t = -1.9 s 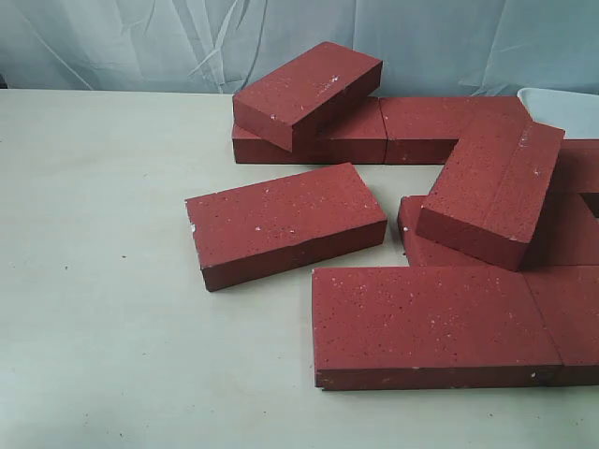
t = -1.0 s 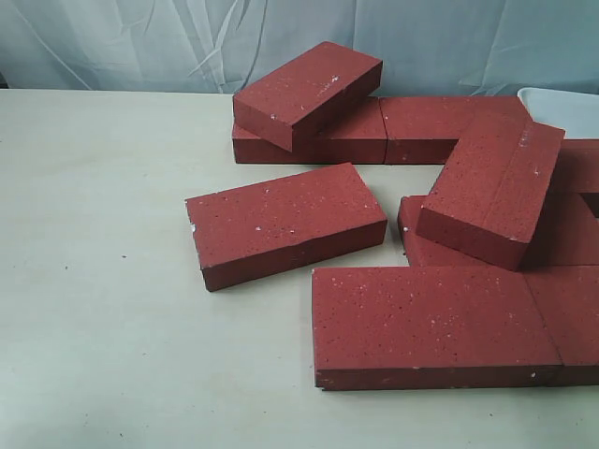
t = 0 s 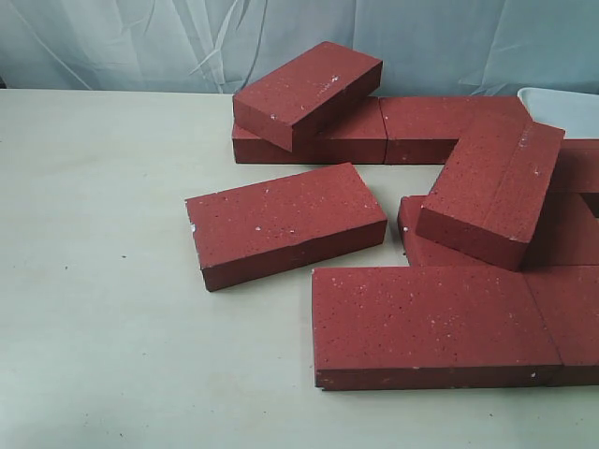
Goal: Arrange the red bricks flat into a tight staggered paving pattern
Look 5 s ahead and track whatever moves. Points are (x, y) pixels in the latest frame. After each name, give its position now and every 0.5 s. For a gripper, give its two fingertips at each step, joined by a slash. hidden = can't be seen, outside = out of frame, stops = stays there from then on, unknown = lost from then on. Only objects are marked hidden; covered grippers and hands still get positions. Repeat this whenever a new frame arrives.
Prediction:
red brick with chipped edge: (285, 224) (285, 224) (285, 224) (285, 224) (285, 224) (285, 224) (277, 226) (241, 231) (206, 232) (170, 233) (156, 233)
robot's right gripper: outside outside outside (447, 91)/(447, 91) (365, 145)/(365, 145) (374, 178)/(374, 178) (316, 206)/(316, 206) (252, 222)/(252, 222) (159, 220)/(159, 220) (128, 200)/(128, 200) (271, 204)/(271, 204)

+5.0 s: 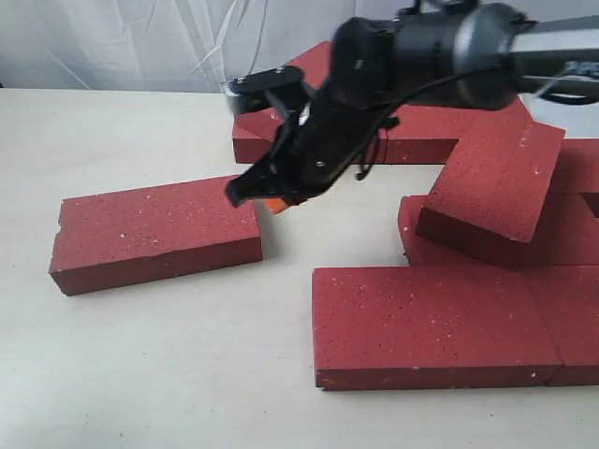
red brick with thin seam line: (490, 189) (490, 189) (490, 189) (431, 184) (371, 180) (359, 177) stops
robot's left gripper: outside outside outside outside outside outside outside outside outside outside (106, 112)/(107, 112)
robot's right gripper: (271, 204)/(271, 204) (463, 151)/(463, 151) (583, 204)/(583, 204) (471, 229)/(471, 229) (370, 219)/(370, 219) (398, 134)/(398, 134) (445, 133)/(445, 133) (452, 114)/(452, 114) (449, 119)/(449, 119) (433, 153)/(433, 153) (433, 141)/(433, 141)

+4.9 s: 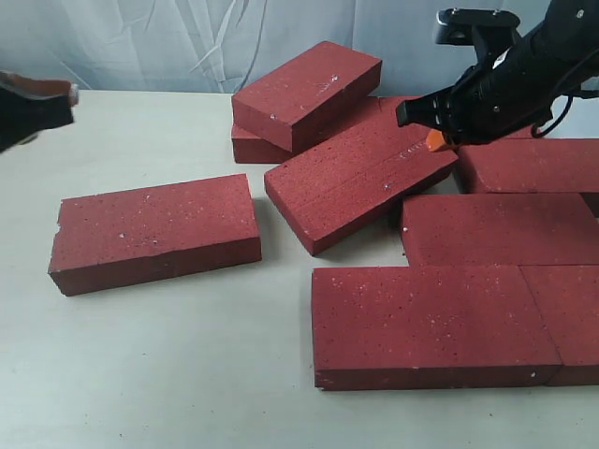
red brick with chipped edge: (156, 233) (156, 233) (156, 233) (143, 222) (129, 212) (120, 207) stops
red brick with thin seam line: (359, 177) (359, 177) (359, 177) (359, 177) (359, 177) (359, 177) (359, 177) (359, 177) (356, 175) (343, 171) (329, 171)
robot's left gripper: (70, 93)/(71, 93) (157, 118)/(158, 119) (100, 103)/(100, 103) (154, 200)/(154, 201) (157, 214)/(157, 214) (132, 188)/(133, 188) (262, 188)/(263, 189) (357, 202)/(357, 202) (351, 234)/(351, 235) (286, 223)/(287, 223) (224, 145)/(224, 145)
robot's right gripper: (433, 144)/(433, 144) (434, 140)/(434, 140) (434, 136)/(434, 136) (434, 138)/(434, 138) (434, 141)/(434, 141) (437, 123)/(437, 123) (438, 121)/(438, 121) (455, 127)/(455, 127) (449, 142)/(449, 142) (438, 168)/(438, 168) (416, 161)/(416, 161)

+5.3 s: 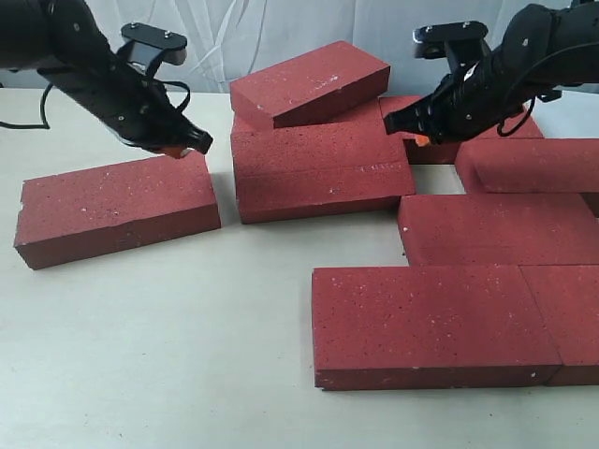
red brick with chipped edge: (118, 208) (118, 208) (98, 189) (92, 185) stops
red brick with thin seam line: (322, 171) (317, 171) (283, 185) (280, 190) (284, 187) (296, 181) (304, 189) (296, 194) (287, 194) (293, 183) (299, 182)
robot's left gripper: (187, 151)/(188, 151) (194, 176)/(194, 176) (177, 165)/(178, 165) (172, 136)/(172, 136) (199, 141)/(199, 141) (218, 173)/(218, 173) (244, 177)/(244, 177) (234, 177)/(234, 177) (222, 211)/(222, 211) (228, 187)/(229, 188) (237, 188)/(237, 188)
robot's right gripper: (422, 141)/(422, 141) (405, 181)/(405, 181) (376, 190)/(376, 190) (392, 158)/(392, 158) (335, 185)/(335, 185) (351, 179)/(351, 179) (366, 183)/(366, 183) (358, 189)/(358, 189) (340, 189)/(340, 189) (346, 193)/(346, 193) (368, 185)/(368, 185)

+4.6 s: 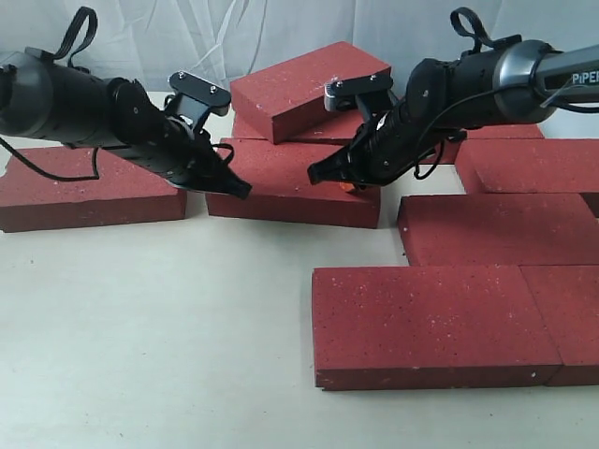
red brick with thin seam line: (294, 182) (300, 181) (307, 181) (314, 180) (314, 179) (314, 179) (318, 179) (338, 179) (368, 178) stops
robot's left gripper: (230, 187)/(230, 187) (237, 187)/(238, 188) (234, 172)/(234, 173) (196, 187)/(196, 187) (201, 188)/(202, 188) (205, 181)/(205, 181) (235, 168)/(236, 168) (260, 181)/(260, 181) (290, 163)/(291, 163) (301, 170)/(301, 170) (275, 156)/(275, 156)
robot's right gripper: (349, 192)/(349, 192) (369, 184)/(369, 184) (381, 177)/(381, 177) (383, 200)/(383, 200) (382, 205)/(382, 205) (382, 203)/(382, 203) (383, 163)/(383, 163) (384, 160)/(384, 160) (386, 160)/(386, 160) stops

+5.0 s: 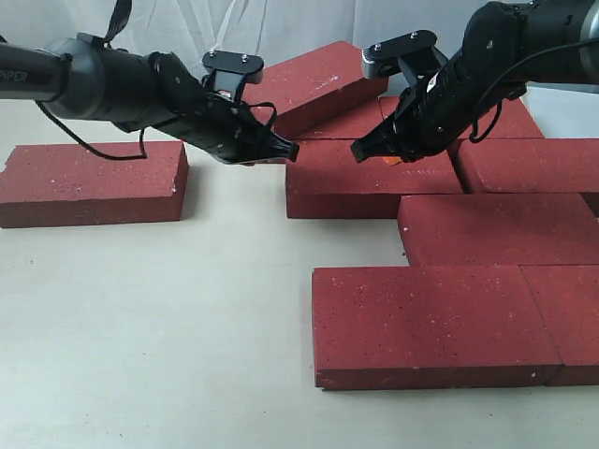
red brick with chipped edge: (91, 183) (91, 183) (91, 183) (91, 183) (91, 183) (91, 183) (91, 183) (107, 205) (134, 227) (182, 246) (200, 252)
red brick with thin seam line: (372, 179) (380, 179) (387, 179) (393, 179) stops
robot's left gripper: (277, 156)/(277, 156) (288, 184)/(289, 184) (303, 182)/(304, 182) (317, 179)/(317, 179) (298, 194)/(298, 194) (252, 184)/(252, 184) (138, 145)/(139, 145) (146, 188)/(147, 188) (185, 225)/(185, 225) (240, 245)/(240, 245) (270, 254)/(271, 254)
robot's right gripper: (390, 158)/(390, 158) (389, 158)/(389, 158) (390, 163)/(390, 163) (389, 163)/(389, 163) (389, 164)/(389, 164) (386, 167)/(386, 167) (391, 196)/(391, 196) (389, 197)/(389, 197) (359, 218)/(359, 218) (346, 232)/(346, 232) (342, 229)/(342, 229)

